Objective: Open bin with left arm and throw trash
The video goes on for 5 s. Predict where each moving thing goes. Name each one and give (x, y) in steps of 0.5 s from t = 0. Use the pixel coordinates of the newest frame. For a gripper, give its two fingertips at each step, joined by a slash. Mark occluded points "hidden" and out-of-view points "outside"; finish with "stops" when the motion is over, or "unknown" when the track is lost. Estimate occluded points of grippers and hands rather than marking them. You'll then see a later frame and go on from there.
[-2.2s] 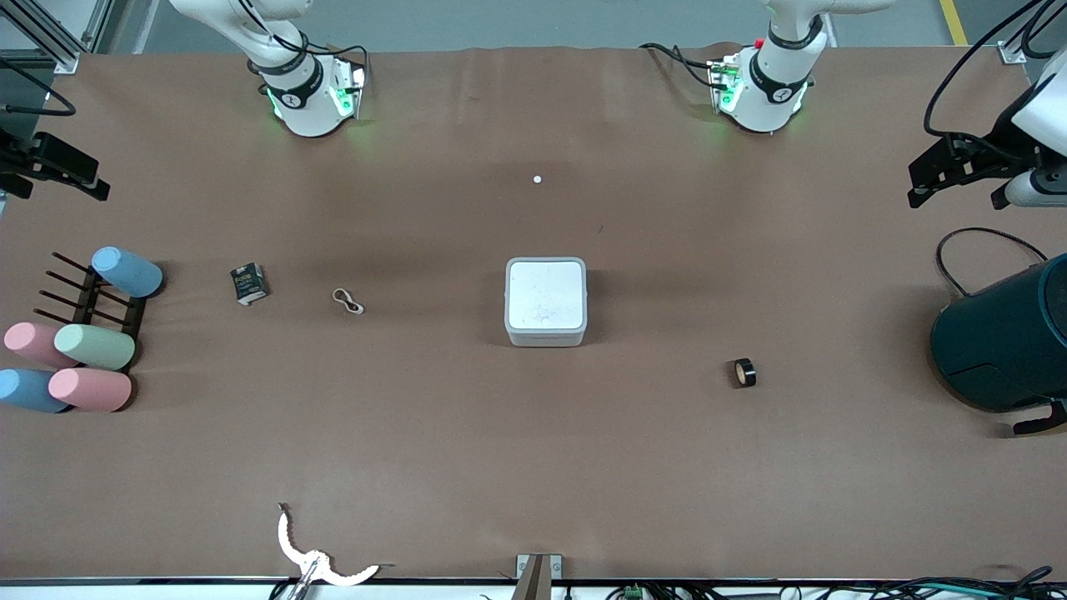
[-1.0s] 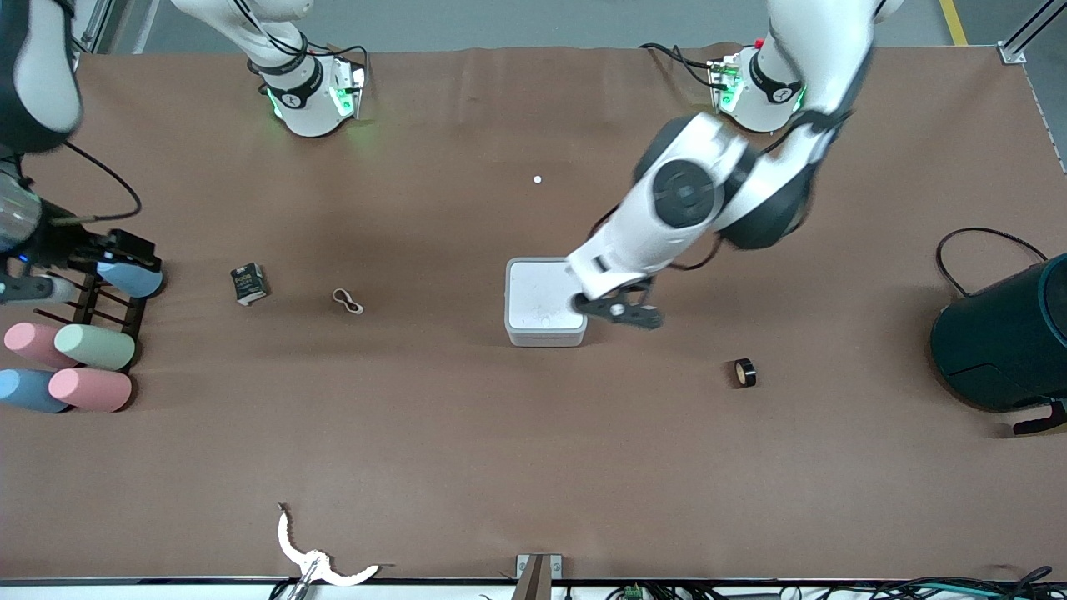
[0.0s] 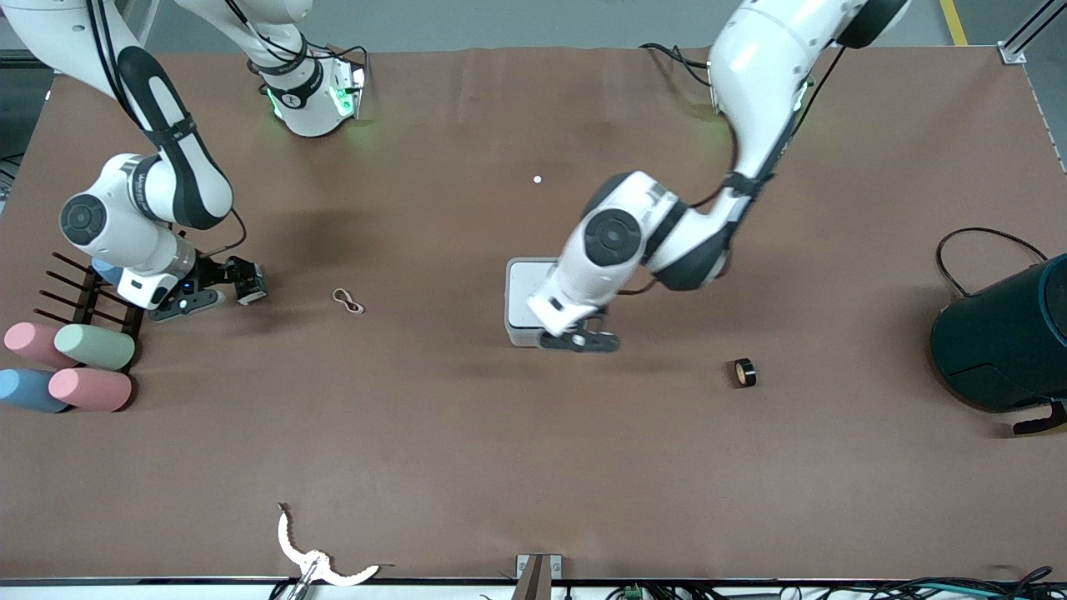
white bin lid: (545, 295) (545, 272) (545, 255) stops
small black box: (250, 283) (250, 283) (251, 286) (275, 305) (422, 327) (460, 319) (497, 311) (533, 303) stops
black tape roll: (745, 372) (745, 372) (744, 372) (736, 373) (729, 372) (698, 362) (668, 352) (637, 341) (598, 318) (568, 301) (559, 303)
robot's left gripper: (559, 319)/(559, 319) (716, 372)/(737, 375) (739, 385)/(784, 388) (724, 376)/(764, 376) (732, 376)/(744, 376) (729, 375)/(739, 375) (707, 380)/(718, 381) (646, 356)/(657, 357) (591, 324)/(602, 324) (574, 310)/(585, 309) (560, 304)/(580, 301)
robot's right gripper: (209, 296)/(250, 283) (234, 290)/(267, 278) (242, 287)/(257, 281) (268, 310)/(285, 310) (428, 334)/(445, 338) (516, 323)/(531, 327) (524, 304)/(539, 307) (514, 302)/(543, 307) (490, 297)/(536, 308) (352, 323)/(398, 335) (304, 323)/(346, 323)

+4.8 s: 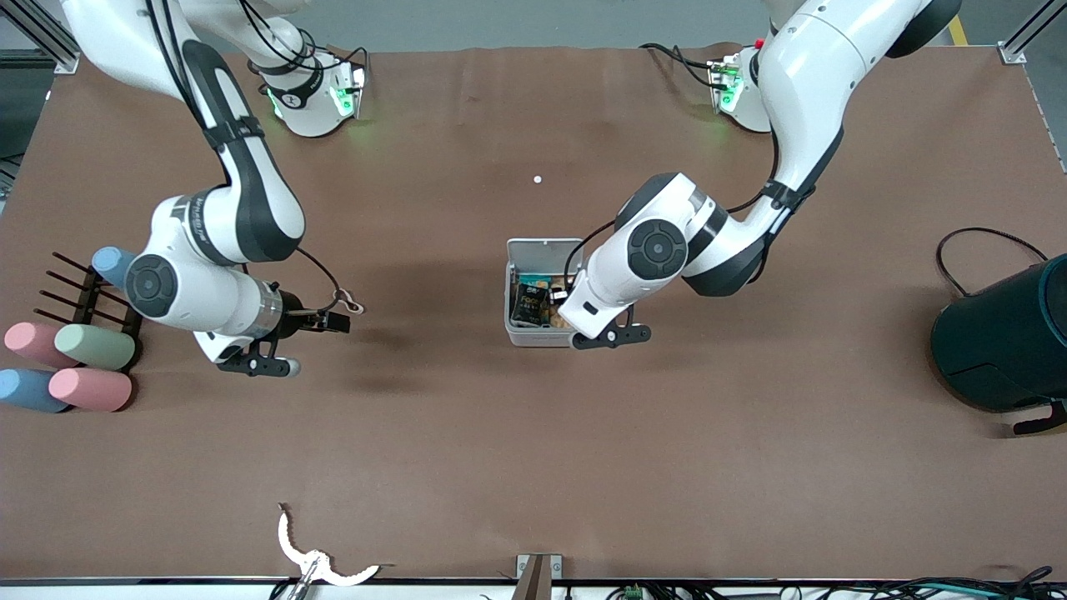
white looped band: (348, 302) (348, 302) (348, 302) (350, 303) (358, 316) (443, 315) (525, 312) (544, 313) (559, 317) stops
robot's left gripper: (565, 304)/(576, 302) (556, 312)/(597, 306) (688, 339)/(741, 331) (843, 275)/(913, 277) (910, 215)/(990, 217) (920, 198)/(997, 200) (924, 207)/(999, 208) (926, 210)/(1001, 211) (929, 210)/(1004, 210) (942, 214)/(1016, 212) (945, 216)/(1019, 213)
robot's right gripper: (302, 324)/(346, 328) (312, 315)/(352, 312) (331, 304)/(371, 298) (341, 302)/(367, 298) (354, 314)/(356, 314) (434, 314)/(436, 315) (531, 307)/(534, 308) (531, 302)/(545, 306) (524, 298)/(552, 307) (415, 308)/(444, 325) (172, 237)/(214, 246)

